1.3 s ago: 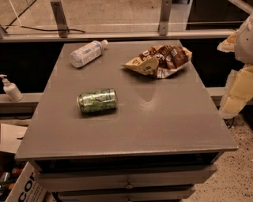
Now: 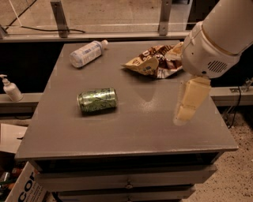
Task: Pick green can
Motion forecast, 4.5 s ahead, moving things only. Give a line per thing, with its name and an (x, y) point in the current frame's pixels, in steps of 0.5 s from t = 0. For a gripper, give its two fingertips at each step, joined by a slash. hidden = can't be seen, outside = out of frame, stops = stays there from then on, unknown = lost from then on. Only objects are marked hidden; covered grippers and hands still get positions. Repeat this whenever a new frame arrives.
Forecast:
green can: (97, 101) (97, 100) (97, 100) (97, 100) (97, 100) (97, 99) (97, 99) (97, 99) (96, 96) (103, 86)
robot gripper: (179, 123)/(167, 56) (167, 120)/(154, 55) (155, 116)/(142, 54) (142, 112)/(127, 54) (127, 110)/(113, 59) (119, 116)/(106, 68) (111, 117)/(101, 75) (106, 113)/(100, 82) (105, 107)/(101, 83) (111, 98)/(109, 74)

